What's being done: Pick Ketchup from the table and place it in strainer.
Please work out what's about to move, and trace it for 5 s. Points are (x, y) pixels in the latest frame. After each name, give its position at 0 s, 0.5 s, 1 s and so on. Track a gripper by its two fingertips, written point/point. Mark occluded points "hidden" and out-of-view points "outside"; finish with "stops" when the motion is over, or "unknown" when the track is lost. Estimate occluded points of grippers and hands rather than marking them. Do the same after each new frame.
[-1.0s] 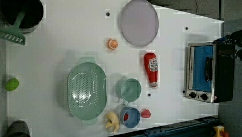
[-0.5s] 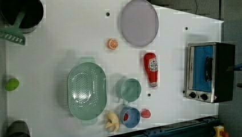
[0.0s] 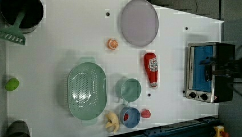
red ketchup bottle: (151, 69) (151, 69) (151, 69) (153, 69) (155, 69) (157, 69) (167, 67) (179, 64) (141, 81) (111, 89) (95, 91)
black robot gripper: (200, 63)/(212, 72) (168, 73)/(180, 72) (159, 70)/(169, 71) (153, 72)/(163, 73) (153, 73)/(162, 74) (152, 74)/(161, 74) (160, 73)/(169, 74) (171, 71)/(181, 74) (132, 90)/(143, 93) (101, 95)/(112, 98) (86, 95)/(97, 96)

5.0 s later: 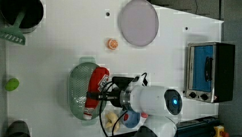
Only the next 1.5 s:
red ketchup bottle: (96, 91) (86, 89) stops
black robot gripper: (87, 95)/(97, 96) (84, 92)/(96, 93) (115, 82)/(127, 86) (163, 64)/(179, 77)

